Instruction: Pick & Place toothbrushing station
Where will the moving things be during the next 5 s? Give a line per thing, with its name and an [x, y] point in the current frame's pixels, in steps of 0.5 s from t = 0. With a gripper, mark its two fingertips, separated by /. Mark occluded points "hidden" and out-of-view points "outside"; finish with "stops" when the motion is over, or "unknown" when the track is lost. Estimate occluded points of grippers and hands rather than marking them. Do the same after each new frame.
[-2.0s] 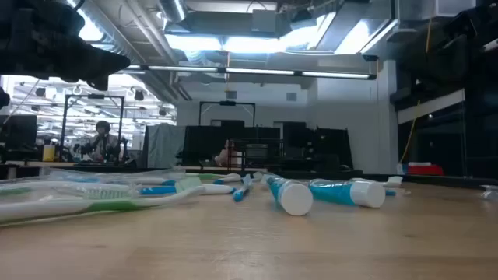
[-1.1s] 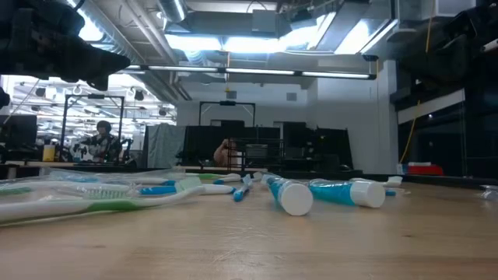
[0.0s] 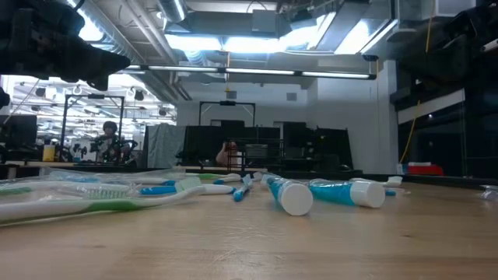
robot's left gripper: [130, 65]/[129, 64] [130, 65]/[129, 64] [135, 45]/[134, 44] [129, 25]/[129, 23] outside outside outside outside outside outside outside
robot's right gripper: [401, 63]/[399, 65] [401, 63]/[399, 64] [387, 59]/[386, 62] [400, 14]/[398, 17] outside outside [463, 17]/[463, 19] outside [419, 129]/[416, 128] [403, 150]/[393, 149] [400, 173]/[382, 172]

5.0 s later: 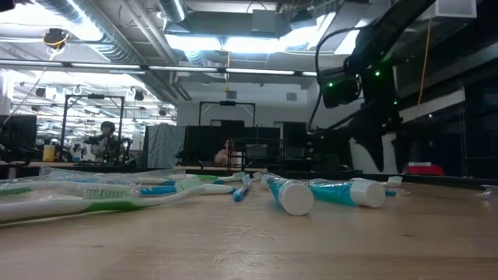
green and white toothbrush: [373, 183] [370, 183] [364, 183] [366, 183] [366, 183] [369, 182] [373, 180] [332, 143] [291, 107] [291, 133] [328, 178]
robot's right gripper: [400, 173]/[382, 172] [392, 184]/[376, 181] [333, 175]/[323, 168] [398, 171]/[381, 170] [376, 182]/[361, 179] [370, 181]/[364, 180] [363, 180]/[363, 180] [256, 106]/[256, 106] [254, 60]/[254, 60] [272, 72]/[272, 72] [273, 83]/[273, 83]

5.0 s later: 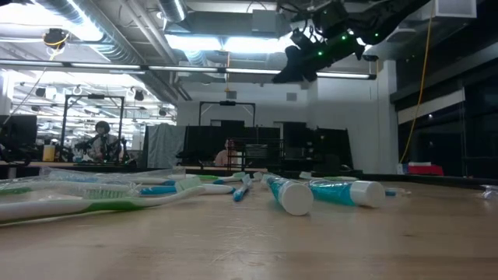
green and white toothbrush: [328, 178] [328, 178] [328, 178] [328, 178] [328, 178] [335, 178] [340, 178] [322, 154] [289, 107] [275, 97] [268, 96]
robot's right gripper: [273, 83]/[273, 83] [311, 127]/[310, 127] [317, 159]/[314, 156] [308, 166]/[305, 163] [306, 169]/[305, 166] [307, 180]/[305, 176] [307, 178]/[307, 178] [291, 144]/[291, 144] [268, 63]/[268, 64] [259, 51]/[259, 51] [261, 61]/[261, 61]

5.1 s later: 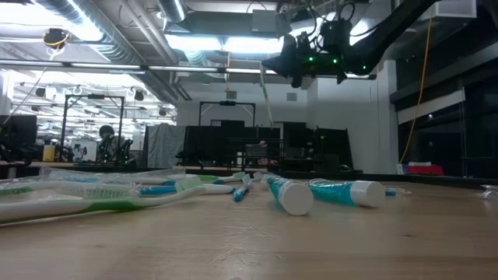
green and white toothbrush: [266, 96] [267, 109] [272, 120] [277, 130] [277, 133] [275, 135] [272, 136] [271, 138] stops
robot's right gripper: [262, 65]/[262, 65] [261, 83]/[261, 83] [272, 89]/[272, 89] [276, 97]/[276, 97] [275, 101]/[275, 101] [274, 108]/[274, 108] [270, 106]/[270, 106] [271, 109]/[272, 110] [269, 106]/[272, 112] [265, 76]/[265, 84] [286, 80]/[286, 87]

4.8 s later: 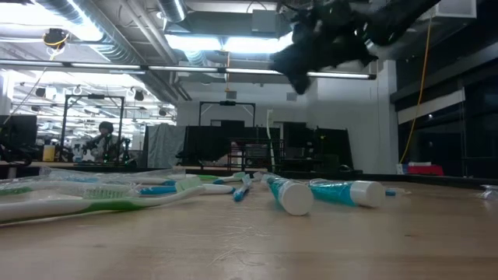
plastic-wrapped blue toothbrush: [331, 187] [331, 187] [331, 187] [331, 187] [331, 187] [331, 186] [330, 184] [330, 182] [240, 115] [227, 96] [228, 97]
robot's right gripper: [271, 61]/[270, 69] [259, 116]/[264, 124] [313, 117]/[313, 125] [280, 89]/[281, 99] [284, 150]/[283, 156] [265, 157]/[267, 160] [271, 175]/[272, 178] [271, 178]/[271, 178] [215, 78]/[215, 78] [231, 59]/[231, 59] [232, 68]/[232, 68]

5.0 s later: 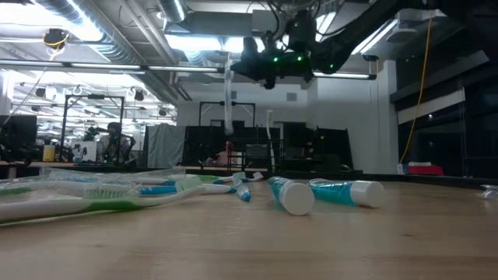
plastic-wrapped blue toothbrush: [228, 97] [228, 103] [232, 100] [235, 102] [235, 104] [234, 104] [235, 105] [234, 119] [232, 131] stops
robot's right gripper: [232, 68]/[232, 68] [233, 74]/[233, 74] [234, 70]/[234, 70] [239, 73]/[239, 73] [238, 76]/[238, 76] [237, 75]/[237, 75] [237, 78]/[237, 78] [234, 89]/[234, 89] [231, 96]/[231, 96] [231, 108]/[231, 108] [229, 103]/[233, 106]

